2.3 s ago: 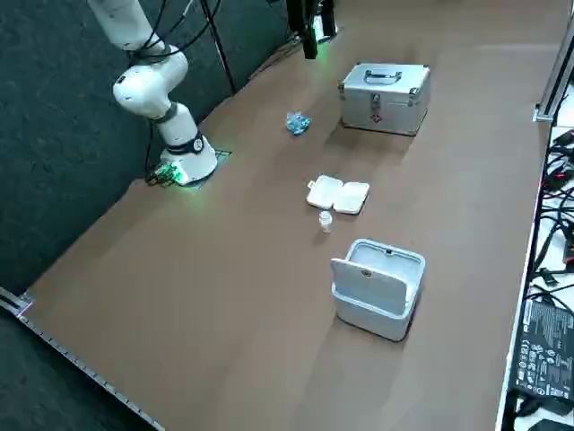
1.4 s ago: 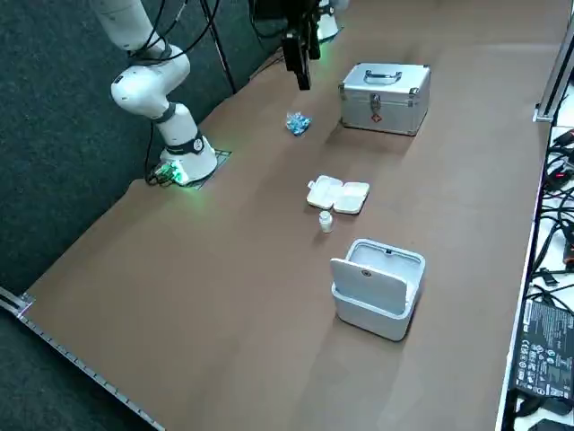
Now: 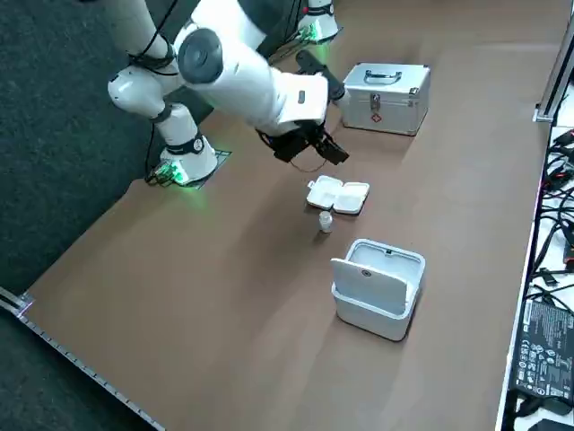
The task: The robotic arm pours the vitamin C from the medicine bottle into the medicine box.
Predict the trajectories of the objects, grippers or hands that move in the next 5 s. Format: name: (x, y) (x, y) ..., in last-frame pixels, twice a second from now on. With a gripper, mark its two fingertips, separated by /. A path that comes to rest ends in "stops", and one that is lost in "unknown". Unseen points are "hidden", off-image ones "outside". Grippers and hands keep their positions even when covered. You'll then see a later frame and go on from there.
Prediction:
black two-finger gripper: (328, 137)/(343, 159) (317, 164)/(337, 183) (311, 182)/(335, 199) (308, 193)/(333, 209) (305, 198)/(330, 214) (302, 202)/(326, 219) (303, 206)/(327, 223) (306, 210)/(330, 226) (310, 211)/(333, 228) (314, 212)/(336, 229) (317, 212)/(338, 229)

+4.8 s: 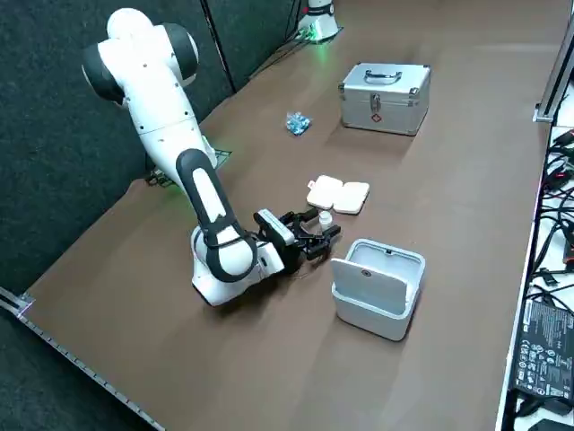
small white medicine bottle: (326, 222) (326, 222) (326, 222) (327, 222) (327, 221) (328, 220) (334, 218) (335, 212) (335, 206) (335, 200) (333, 197)
black two-finger gripper: (316, 212)/(338, 230) (318, 212)/(338, 228) (320, 213)/(337, 225) (322, 213)/(337, 223) (322, 212)/(338, 222) (323, 211)/(338, 221) (330, 209)/(345, 219) (331, 202)/(346, 212) (331, 195)/(347, 204) (331, 188)/(347, 197) (330, 186)/(346, 195)

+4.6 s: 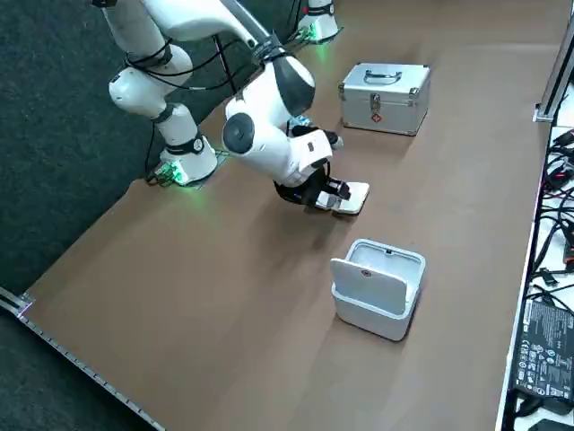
small white medicine bottle: (335, 199) (333, 196) (332, 193) (333, 190) (341, 187) (348, 184) (352, 185) (355, 187) (354, 189) (354, 188) (354, 181)
black two-finger gripper: (331, 187)/(347, 196) (330, 186)/(346, 195) (329, 185)/(344, 194) (330, 184)/(346, 192) (336, 183)/(353, 188) (342, 181)/(361, 184) (345, 183)/(364, 185) (348, 185)/(366, 186) (346, 188)/(364, 189) (346, 187)/(364, 188) (349, 178)/(366, 183)

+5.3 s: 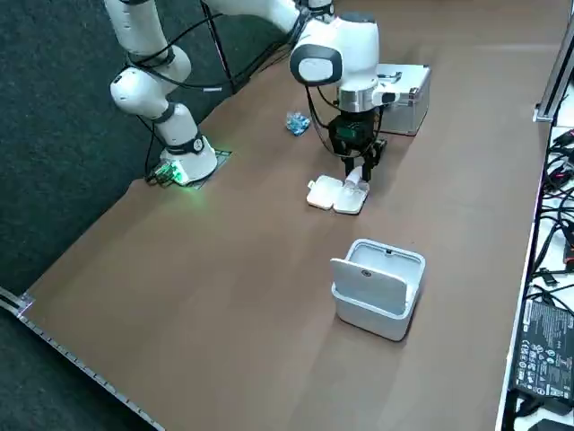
small white medicine bottle: (354, 177) (356, 169) (355, 164) (350, 164) (344, 164) (334, 176) (323, 194) (318, 204) (316, 211) (314, 217) (313, 220)
black two-finger gripper: (350, 174)/(367, 180) (352, 165)/(369, 171) (353, 157)/(369, 165) (349, 155)/(365, 163) (344, 154)/(361, 162) (331, 166)/(347, 175) (319, 183)/(334, 192) (313, 194)/(329, 203) (311, 201)/(327, 210) (309, 208)/(324, 217) (308, 208)/(325, 220)

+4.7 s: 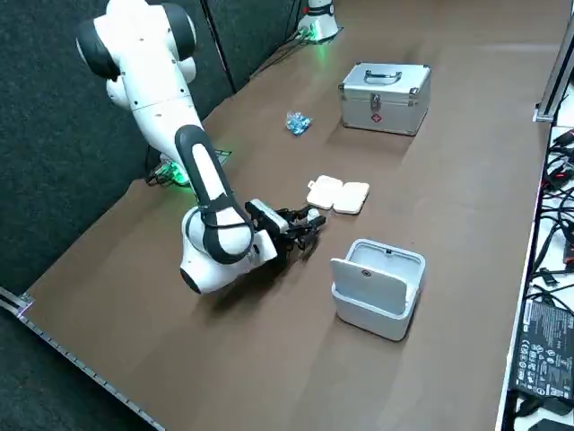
black two-finger gripper: (309, 210)/(324, 220) (307, 207)/(325, 219) (306, 204)/(327, 219) (304, 200)/(328, 218) (308, 187)/(330, 205) (312, 175)/(332, 191) (315, 150)/(327, 169) (318, 124)/(321, 145) (321, 97)/(314, 122) (324, 73)/(310, 97) (325, 50)/(307, 73)

